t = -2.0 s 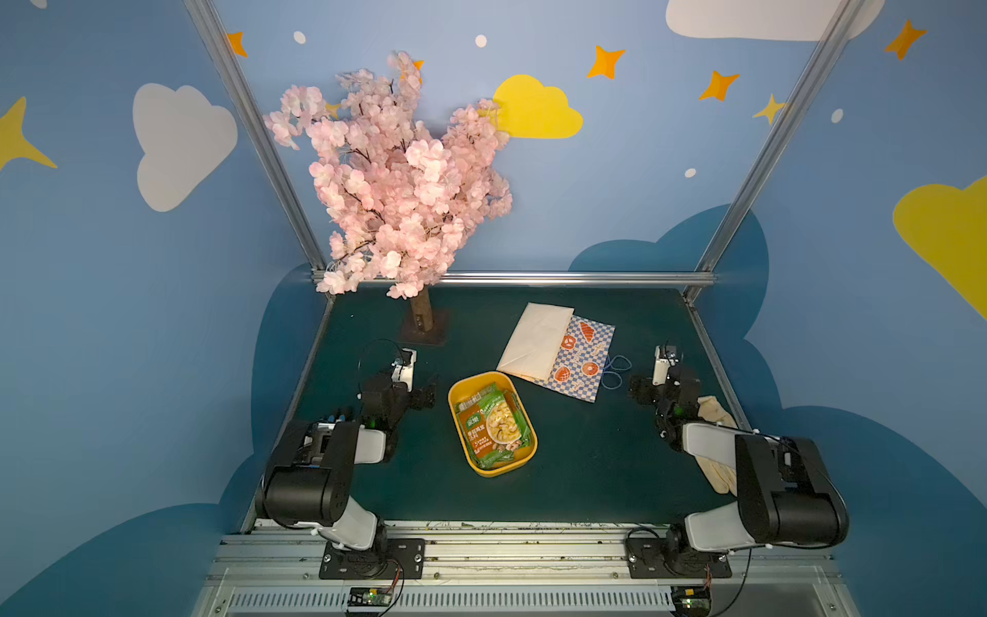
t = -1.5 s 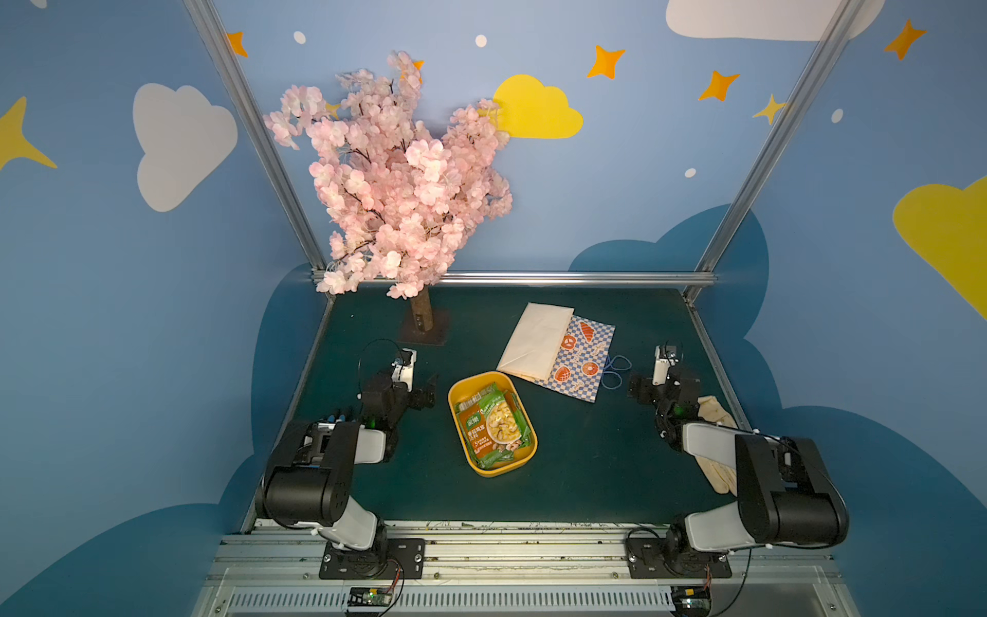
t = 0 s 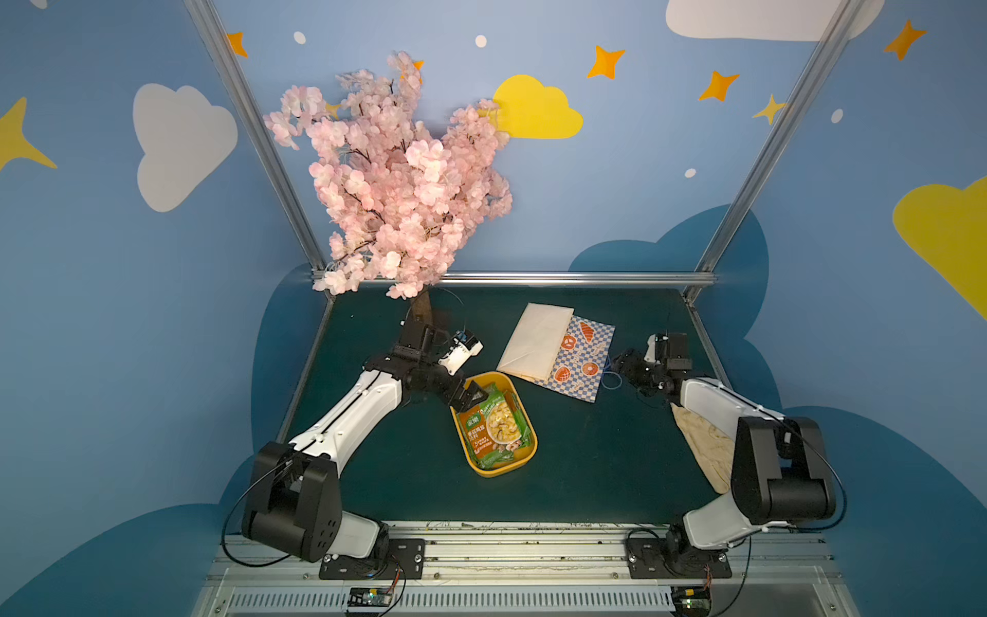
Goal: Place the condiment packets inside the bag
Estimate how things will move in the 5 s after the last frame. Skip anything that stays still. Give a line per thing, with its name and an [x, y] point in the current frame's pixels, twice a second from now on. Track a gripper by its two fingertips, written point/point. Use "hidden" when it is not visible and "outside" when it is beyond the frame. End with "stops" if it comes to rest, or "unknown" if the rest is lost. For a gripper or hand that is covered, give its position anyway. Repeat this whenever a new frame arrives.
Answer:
checkered paper bag: [557, 352] [557, 352] [557, 352] [557, 352] [557, 352] [557, 352] [557, 352] [565, 346] [589, 335] [585, 362] [572, 365]
robot's left gripper: [467, 374]/[488, 397] [487, 373]/[505, 401] [506, 363]/[522, 392] [515, 358]/[531, 388] [534, 352]/[548, 385] [539, 348]/[554, 378] [535, 352]/[550, 381] [533, 350]/[549, 380] [536, 327]/[554, 359] [522, 315]/[546, 340] [494, 324]/[524, 332]
robot's right gripper: [613, 360]/[631, 375] [613, 365]/[630, 381] [624, 363]/[635, 376] [613, 353]/[613, 353] [623, 328]/[639, 344] [621, 382]/[634, 395] [610, 377]/[616, 384] [613, 356]/[613, 356] [598, 286]/[598, 286] [575, 318]/[576, 318] [572, 324]/[572, 324]

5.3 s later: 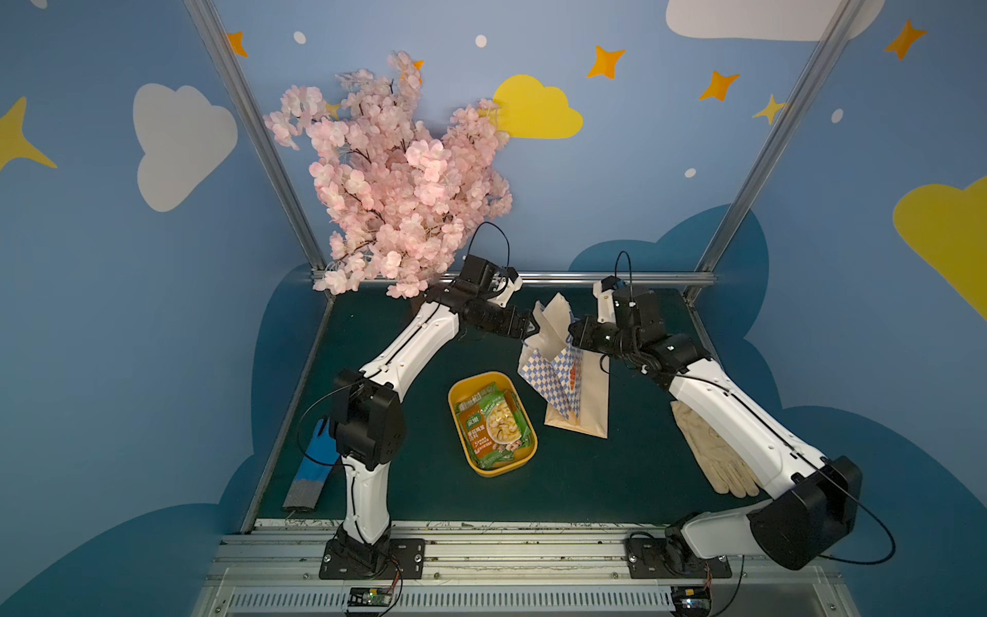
checkered paper bag: [564, 367] [562, 365] [548, 338] [552, 326] [560, 314] [554, 316] [541, 322] stops
green and orange condiment packet: [492, 424] [492, 424] [492, 424] [492, 424] [492, 424] [492, 424] [492, 424] [492, 424] [492, 425] [495, 426] [514, 415]
robot's left gripper: [512, 324]/[539, 330] [521, 339]/[543, 341] [533, 338]/[533, 338] [533, 303]/[533, 303] [542, 310]/[542, 310] [535, 292]/[535, 292] [521, 306]/[521, 306] stops
robot's right gripper: [569, 327]/[569, 327] [566, 325]/[566, 325] [566, 327]/[566, 327] [609, 355]/[610, 356] [600, 343]/[629, 354] [579, 346]/[607, 348] [517, 425]/[539, 416] [488, 418]/[507, 409] [491, 408]/[511, 401] [497, 415]/[503, 412] [526, 401]/[526, 401]

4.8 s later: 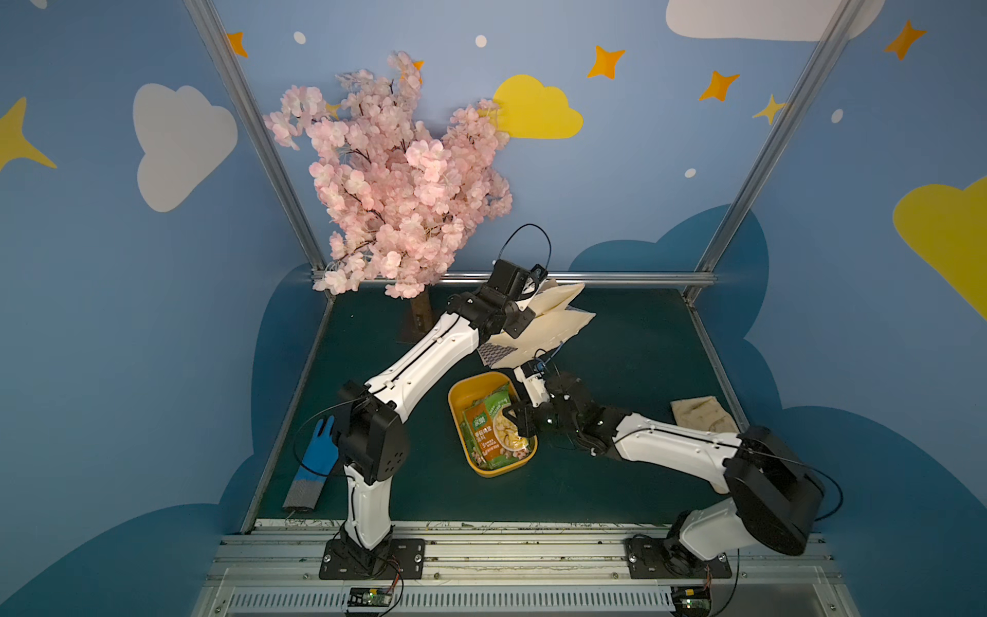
checkered paper bag: [534, 325] [540, 327] [550, 326] [552, 332] [541, 331] [541, 337] [545, 353] [547, 352] [546, 352] [555, 336] [547, 325]
green and orange condiment packet: [498, 427] [534, 393] [574, 352] [576, 339] [562, 333] [561, 343] [554, 359] [555, 358] [554, 358] [561, 352] [556, 342]
robot's left gripper: [521, 310]/[521, 310] [525, 314]/[525, 314] [543, 311]/[543, 311] [546, 324]/[546, 324] [545, 326]/[545, 326] [543, 327]/[543, 327] [543, 329]/[543, 330] [542, 325]/[542, 325] [540, 325]/[540, 325] [534, 319]/[534, 319] [540, 326]/[540, 326]
robot's right gripper: [504, 411]/[504, 411] [572, 379]/[572, 379] [597, 335]/[598, 336] [593, 326]/[593, 326] [565, 321]/[565, 321] [568, 315]/[582, 318] [562, 307]/[591, 310] [599, 367]/[628, 380] [585, 374]/[598, 383] [595, 347]/[595, 347] [583, 322]/[584, 322]

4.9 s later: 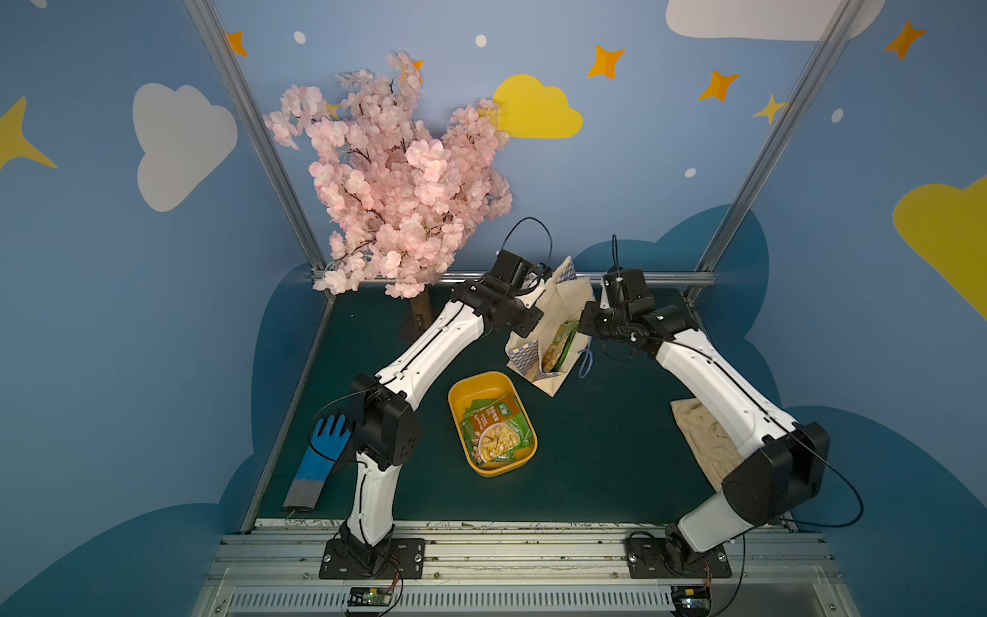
checkered paper bag: [549, 329] [540, 310] [544, 320] [544, 319] [539, 316] stops
green and orange condiment packet: [560, 344] [542, 335] [538, 339] hidden hidden hidden hidden hidden hidden hidden hidden
robot's left gripper: [536, 319]/[536, 319] [500, 283]/[500, 283] [509, 296]/[509, 296] [515, 293]/[515, 293] [501, 299]/[501, 299] stops
robot's right gripper: [585, 320]/[585, 320] [602, 322]/[603, 322] [596, 324]/[618, 331] [563, 365]/[591, 362] [504, 415]/[530, 410] [502, 424]/[528, 423] [511, 429]/[536, 429] [504, 428]/[529, 427] [501, 428]/[525, 427] [494, 428]/[513, 429] [503, 426]/[505, 426]

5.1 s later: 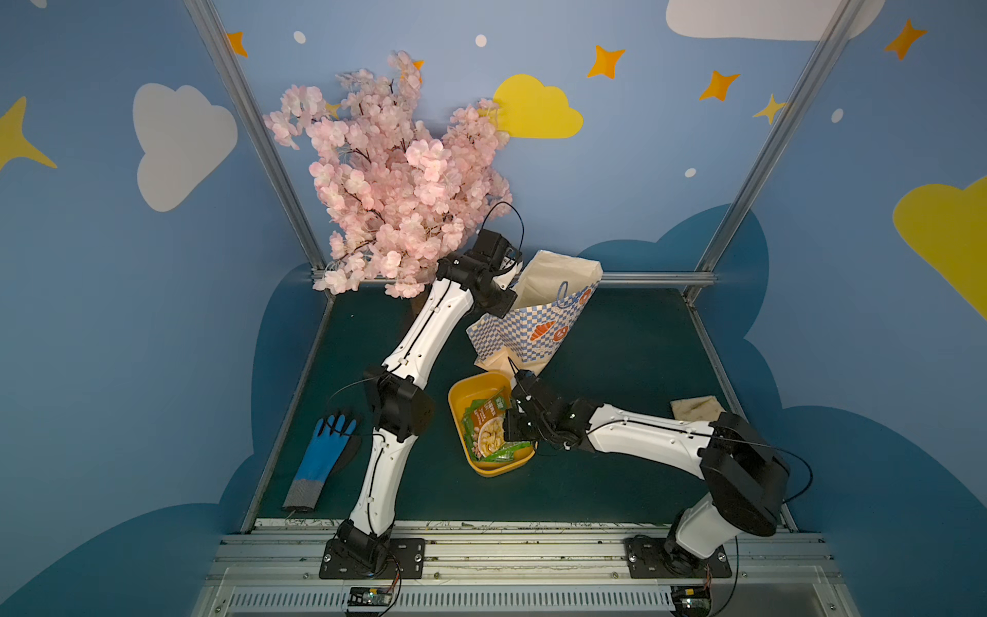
checkered paper bag: [535, 315] [535, 316] [534, 317] [533, 318] [531, 318] [528, 316] [524, 314] [524, 315] [531, 313] [555, 332] [561, 332]
green and orange condiment packet: [490, 429] [510, 358] [567, 295] [576, 273] hidden hidden hidden hidden hidden hidden hidden
robot's left gripper: [504, 305]/[504, 305] [505, 306]/[505, 306] [507, 307]/[507, 307] [512, 308]/[512, 308] [511, 307]/[511, 307] [504, 300]/[504, 300] [497, 303]/[497, 303] [495, 298]/[495, 298] [501, 301]/[501, 301] [518, 321]/[518, 321] [508, 308]/[527, 314]
robot's right gripper: [505, 424]/[505, 424] [525, 364]/[525, 364] [576, 308]/[576, 308] [582, 267]/[582, 267] [557, 275]/[573, 279] [566, 286]/[598, 296] [561, 306]/[593, 320] [549, 292]/[571, 303] [582, 284]/[582, 284] [578, 307]/[600, 315] [595, 300]/[633, 308]

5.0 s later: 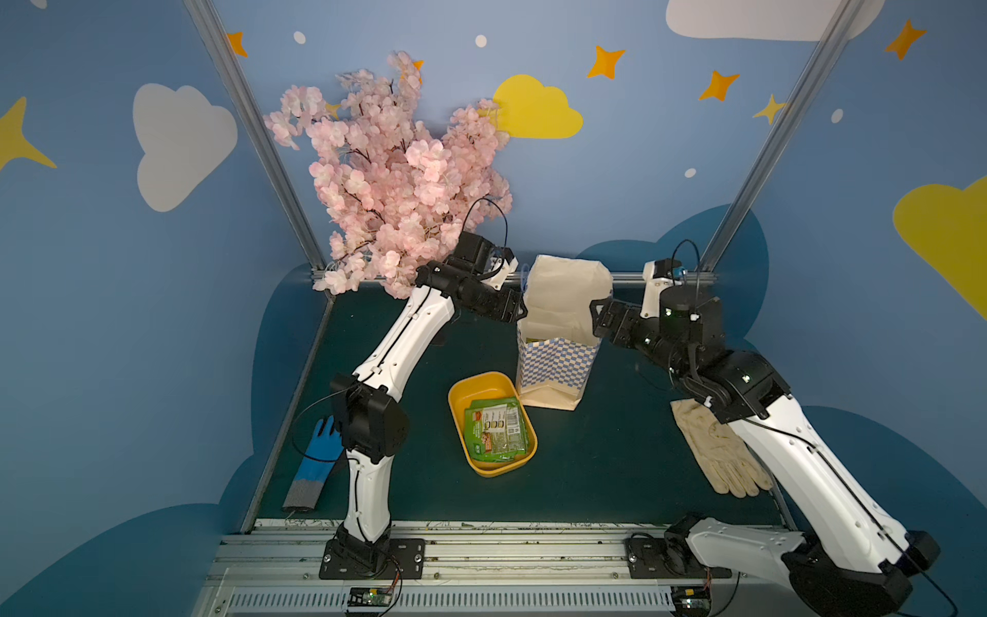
green packet with white label: [495, 430] [495, 430] [495, 430] [495, 430] [493, 430] [490, 428] [498, 405] [544, 335] [580, 280] [574, 284] hidden
robot's left gripper: [505, 307]/[527, 313] [453, 329]/[481, 344] [413, 379]/[436, 385] stops
robot's right gripper: [591, 304]/[630, 311] [512, 405]/[548, 389] [494, 432]/[526, 419] [497, 432]/[528, 424] [490, 436]/[519, 430] [493, 427]/[498, 427] [497, 410]/[497, 410] [538, 358]/[539, 358] [605, 284]/[606, 284] [579, 274]/[603, 274] [534, 325]/[567, 317]

